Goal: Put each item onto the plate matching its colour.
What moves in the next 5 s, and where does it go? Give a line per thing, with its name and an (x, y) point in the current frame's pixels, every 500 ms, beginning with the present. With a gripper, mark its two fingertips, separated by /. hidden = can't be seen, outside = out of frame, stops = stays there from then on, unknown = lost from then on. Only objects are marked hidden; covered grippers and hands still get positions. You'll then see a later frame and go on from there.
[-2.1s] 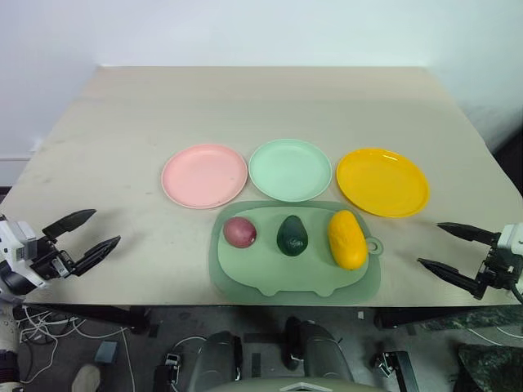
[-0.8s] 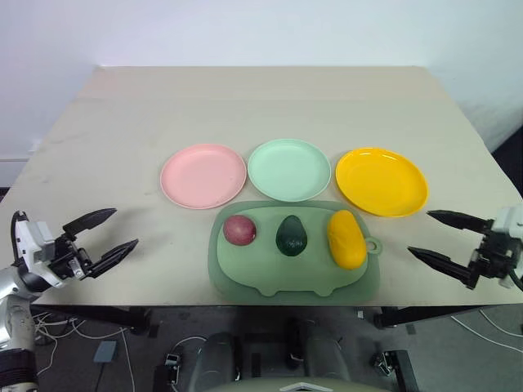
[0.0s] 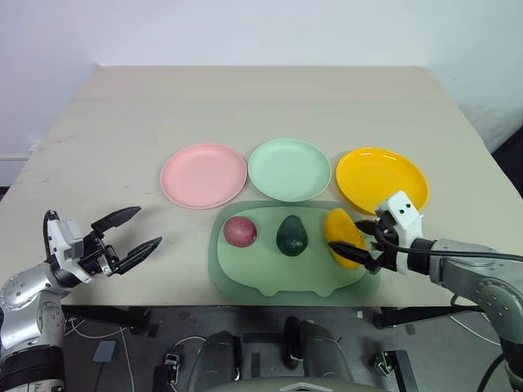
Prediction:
yellow mango: (345, 238) (351, 216) (376, 169) (372, 179) (376, 181) stops
left gripper: (141, 207)/(162, 237) (142, 206)/(164, 236) (144, 205)/(166, 233) (145, 204)/(166, 231) (168, 196)/(186, 224) (219, 186)/(233, 218) (278, 187)/(278, 225) (299, 204)/(285, 241) (306, 215)/(292, 244) (313, 225)/(299, 247) (317, 227)/(307, 245)
right gripper: (352, 224)/(328, 243) (356, 207)/(334, 226) (380, 162)/(358, 177) (399, 182)/(374, 194) (432, 203)/(411, 228) (431, 213)/(412, 245) (417, 216)/(396, 245) (414, 217)/(391, 243) stops

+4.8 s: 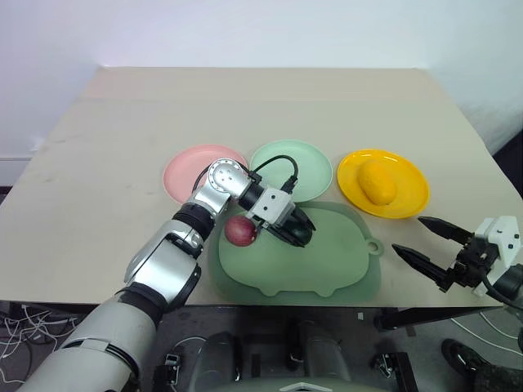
dark green avocado: (295, 229) (294, 229) (290, 231) (288, 231) (287, 232) (294, 186) (288, 161) (282, 165) (278, 167) (284, 166) (284, 166)
left gripper: (315, 229)/(305, 247) (318, 222)/(307, 242) (316, 207)/(296, 238) (308, 219)/(289, 251) (306, 224)/(290, 252) (306, 174)/(304, 204) (292, 137)/(299, 166) (277, 113)/(286, 144) (234, 134)/(243, 167) (230, 193)/(244, 221) (244, 206)/(259, 237)
right gripper: (418, 218)/(391, 244) (416, 215)/(390, 241) (413, 213)/(388, 239) (413, 215)/(387, 240) (413, 221)/(387, 246) (407, 228)/(385, 259) (402, 229)/(382, 263) (401, 229)/(380, 262) (400, 234)/(380, 267) (397, 232)/(379, 266) (396, 229)/(378, 262)

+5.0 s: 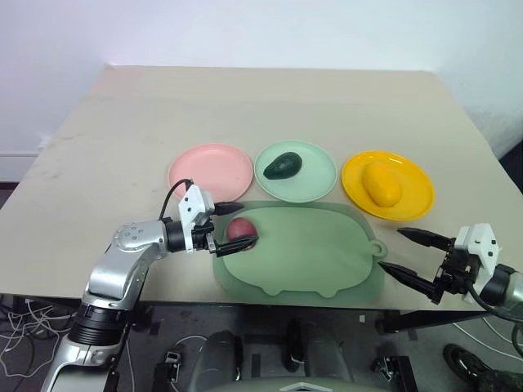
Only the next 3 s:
reddish-purple passion fruit: (242, 234) (243, 233) (240, 220) (219, 164) (211, 170) stops
left gripper: (244, 206)/(259, 237) (250, 213)/(263, 243) (250, 204)/(263, 228) (225, 147)/(244, 165) (210, 150)/(232, 166) (179, 137)/(206, 154) (104, 158)/(136, 173)
right gripper: (396, 229)/(378, 262) (394, 241)/(378, 276) (395, 238)/(377, 274) (393, 231)/(375, 267) (389, 227)/(371, 262) (386, 227)/(369, 260) (380, 219)/(362, 249)

